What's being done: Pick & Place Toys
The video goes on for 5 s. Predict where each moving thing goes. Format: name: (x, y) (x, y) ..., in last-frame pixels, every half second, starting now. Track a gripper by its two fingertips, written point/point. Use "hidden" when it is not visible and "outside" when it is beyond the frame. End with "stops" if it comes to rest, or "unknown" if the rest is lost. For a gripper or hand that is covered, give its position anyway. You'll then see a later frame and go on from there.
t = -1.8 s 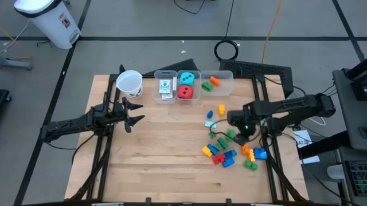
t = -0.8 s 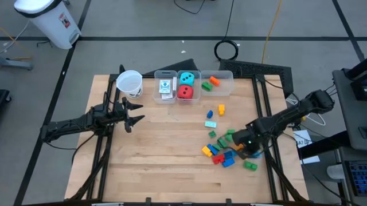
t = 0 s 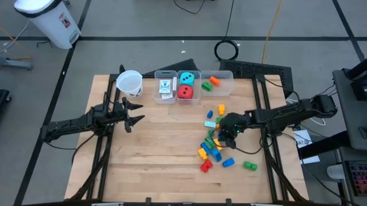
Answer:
large blue block: (225, 136) (225, 135) (226, 134) (227, 134) (228, 134) (228, 134) (218, 122) (221, 87) stops
robot's right gripper: (218, 140)/(218, 136) (224, 140)/(223, 130) (226, 138)/(226, 129) (225, 140)/(225, 129) (227, 140)/(228, 130) (227, 139)/(227, 130) (215, 126)/(216, 117) (216, 89)/(221, 84) (216, 86)/(223, 81) (214, 95)/(220, 87) (233, 140)/(233, 129)

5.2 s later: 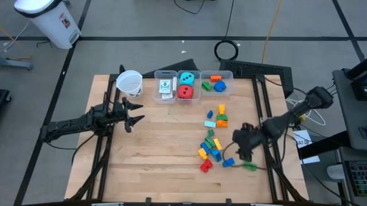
long green block: (250, 165) hidden hidden hidden (211, 136) (206, 117) (212, 88) (219, 78) (222, 81) (224, 84) (227, 88)
robot's right gripper: (238, 152)/(238, 141) (249, 170)/(249, 159) (250, 169)/(250, 159) (240, 159)/(240, 156) (219, 143)/(219, 139) (201, 119)/(202, 115) (210, 80)/(213, 77) (221, 79)/(224, 76) (222, 83)/(225, 80) (221, 83)/(226, 79) (217, 96)/(222, 87)

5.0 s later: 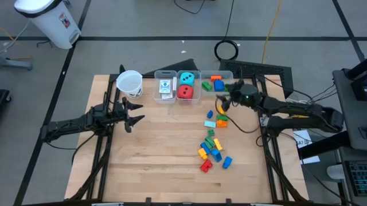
yellow block: (221, 109) (221, 109) (221, 109) (221, 109) (217, 100) (213, 79) (212, 79) (211, 81) stops
robot's right gripper: (217, 93)/(223, 85) (218, 108)/(224, 102) (218, 110)/(225, 105) (218, 109)/(222, 105) (214, 100)/(216, 98) (211, 80)/(213, 77) (209, 80)/(212, 78) (207, 82)/(212, 77) (214, 99)/(219, 90) (223, 120)/(224, 110) (222, 119)/(223, 112)

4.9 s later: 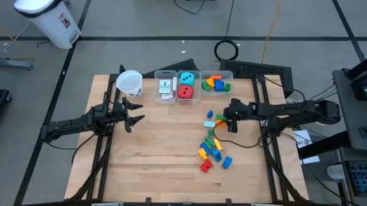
wide green block: (221, 117) (219, 117) (220, 117) (219, 115) (219, 110) (217, 94) (221, 85) (226, 77) stops
light blue block: (209, 124) (200, 124) stops
large orange block: (221, 123) (212, 123) stops
robot's right gripper: (223, 120)/(224, 112) (219, 122)/(220, 116) (219, 121)/(220, 114) (221, 116)/(221, 113) (219, 113)/(219, 112) (216, 89)/(217, 88) (225, 78)/(226, 77) (223, 78)/(227, 76) (217, 82)/(224, 77) (208, 112)/(212, 103) (207, 117)/(211, 109)

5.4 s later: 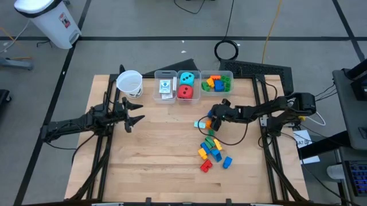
small blue block: (210, 114) (209, 105) (214, 90) (215, 88) (214, 89) (213, 89) (213, 89) (213, 89) hidden hidden (213, 89)
light blue block: (200, 125) (200, 125) (200, 125) (200, 125) (200, 125) (200, 125) (199, 125) (201, 119) (205, 104) (209, 89) (217, 83)
large orange block: (211, 125) (211, 125) (211, 125) (211, 125) (211, 125) (211, 125) (211, 125) (209, 125) (206, 125) stops
robot's right gripper: (208, 116)/(211, 110) (207, 109)/(209, 106) (214, 87)/(216, 85) (212, 87)/(215, 84) (208, 89)/(214, 83) (201, 118)/(202, 109) (199, 128)/(200, 119) (201, 126)/(201, 121) (200, 120)/(200, 116) (211, 91)/(212, 88) (219, 84)/(222, 82)

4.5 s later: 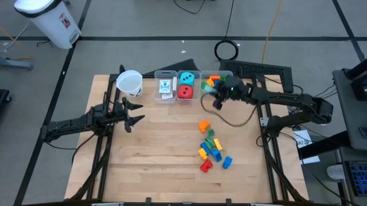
light blue block: (209, 89) (217, 83) (220, 84) (220, 84) (220, 84) (220, 84) (220, 84) hidden hidden hidden (220, 84)
large orange block: (204, 125) (204, 125) (204, 125) (204, 125) (203, 125) (203, 125) (201, 122) (205, 96) (208, 79) (208, 80) (209, 83)
robot's right gripper: (211, 91)/(212, 88) (219, 84)/(222, 82) (213, 86)/(219, 80) (212, 118)/(214, 108) (207, 126)/(207, 117) (204, 129)/(202, 122) (202, 123)/(202, 120) (208, 94)/(209, 91) (208, 80)/(209, 78) (209, 81)/(211, 77) (209, 90)/(214, 81)

